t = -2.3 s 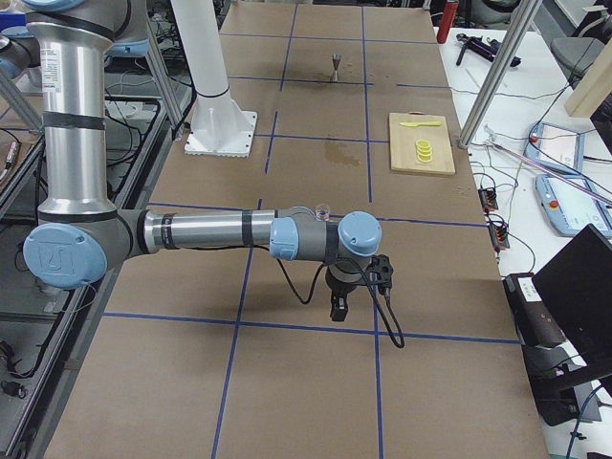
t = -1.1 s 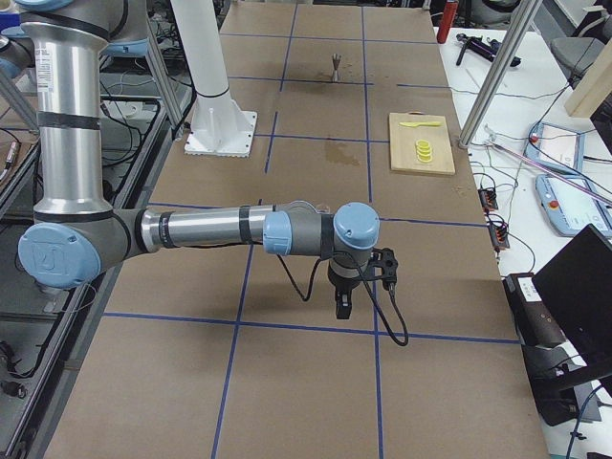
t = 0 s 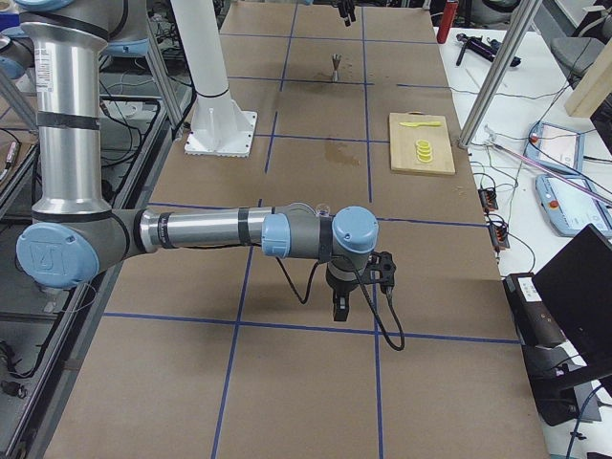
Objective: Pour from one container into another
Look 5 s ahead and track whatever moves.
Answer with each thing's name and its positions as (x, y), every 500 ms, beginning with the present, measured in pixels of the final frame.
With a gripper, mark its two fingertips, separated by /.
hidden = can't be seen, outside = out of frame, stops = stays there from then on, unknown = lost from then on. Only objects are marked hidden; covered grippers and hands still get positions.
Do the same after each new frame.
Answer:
robot's left gripper: (351, 29)/(346, 33) (345, 40)/(341, 46) (334, 47)/(333, 52) (328, 48)/(326, 56) (328, 57)/(326, 66) (328, 65)/(327, 75) (331, 67)/(329, 77) (335, 66)/(335, 76) (337, 69)/(337, 78) stops

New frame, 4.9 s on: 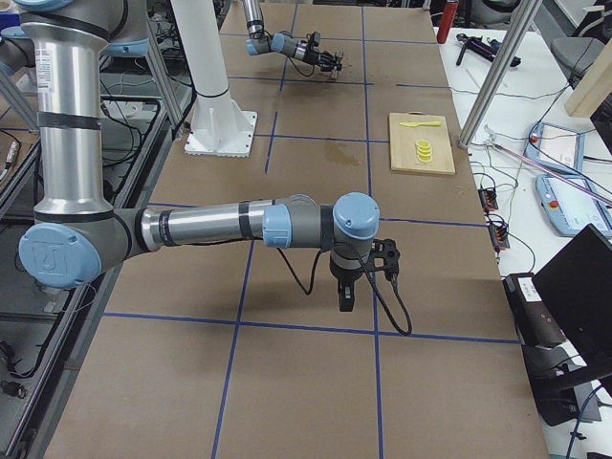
robot's right gripper: (342, 272)/(344, 306) (344, 263)/(346, 296) (331, 223)/(337, 253) (323, 188)/(328, 215) (318, 177)/(321, 204) (316, 186)/(317, 209) (304, 191)/(303, 211) (307, 196)/(305, 214) (310, 199)/(308, 217) (317, 202)/(315, 220) (320, 204)/(318, 222)

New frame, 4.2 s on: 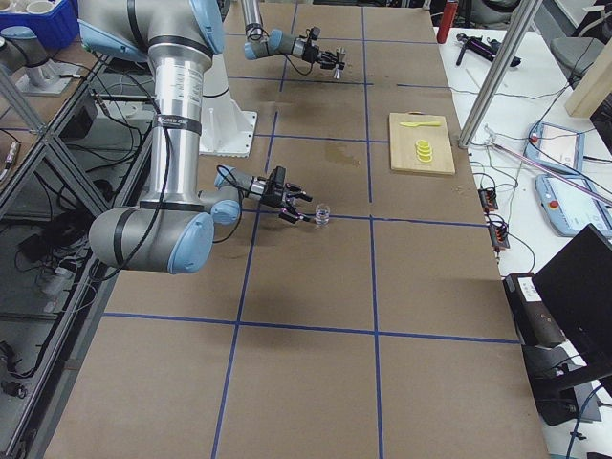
steel jigger: (339, 63) (339, 63) (339, 63) (339, 63) (339, 63) (339, 63) (339, 63) (337, 70) (333, 82) (328, 95) (328, 105)
small clear glass cup: (322, 215) (322, 215) (322, 215) (322, 215) (322, 215) (322, 215) (322, 214) (324, 201) (327, 176) (331, 151) (330, 134)
robot's left gripper: (343, 71)/(342, 73) (343, 71)/(342, 73) (343, 71)/(342, 73) (343, 71)/(342, 73) (343, 71)/(342, 73) (343, 71)/(342, 73) (343, 71)/(342, 73) (343, 70)/(342, 72) (342, 79)/(341, 82) (334, 105)/(332, 107) (332, 120)/(329, 122)
robot's right gripper: (313, 202)/(311, 220) (319, 203)/(317, 221) (321, 206)/(318, 224) (324, 210)/(322, 227) (326, 212)/(323, 228) (327, 214)/(324, 229) (328, 215)/(326, 226) (329, 207)/(329, 217) (336, 179)/(337, 188) (335, 151)/(337, 160) (330, 135)/(333, 144)

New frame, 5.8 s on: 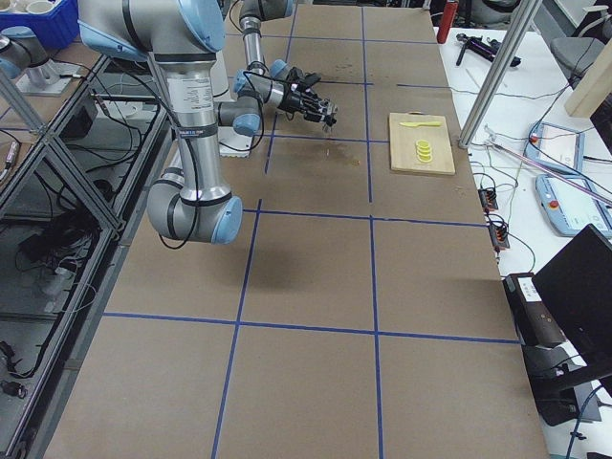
robot's right gripper: (328, 113)/(331, 120) (329, 106)/(332, 111) (332, 105)/(335, 109) (334, 108)/(338, 110) (334, 110)/(339, 111) (335, 112)/(340, 112) stops

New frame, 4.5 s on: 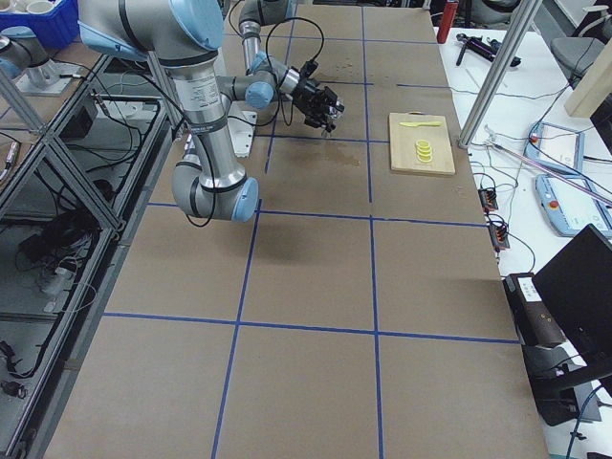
steel jigger: (328, 122) (328, 122) (328, 122) (328, 122) (328, 122) (328, 122) (328, 122) (328, 117) (329, 111) (330, 96) (331, 79)
small clear glass cup: (338, 109) (338, 109) (338, 109) (338, 108) (339, 107) (339, 106) (339, 104) (340, 102) (341, 102) (340, 116) (337, 133)
robot's left gripper: (333, 133)/(330, 135) (333, 133)/(330, 135) (333, 133)/(330, 135) (333, 133)/(330, 135) (333, 133)/(330, 135) (333, 133)/(330, 135) (333, 133)/(330, 135) (334, 131)/(330, 134) (333, 122)/(330, 124) (333, 102)/(330, 104) (336, 79)/(333, 81)
robot's right gripper: (337, 117)/(344, 112) (338, 118)/(345, 112) (339, 118)/(346, 111) (339, 117)/(346, 110) (339, 115)/(346, 108) (339, 114)/(346, 106) (340, 112)/(347, 105) (341, 108)/(348, 102) (342, 106)/(347, 105) (342, 123)/(344, 129) (340, 148)/(341, 157)

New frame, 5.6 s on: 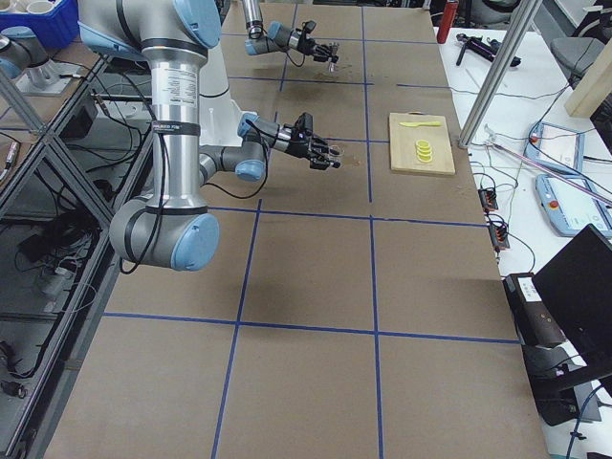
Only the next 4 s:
steel jigger: (333, 57) (330, 59) (327, 61) (325, 62) (323, 64) (321, 65) stops
robot's left gripper: (336, 65)/(335, 67) (334, 68)/(333, 69) (332, 68)/(331, 70) (327, 71)/(326, 72) (326, 72)/(325, 74) (325, 73)/(324, 76) stops

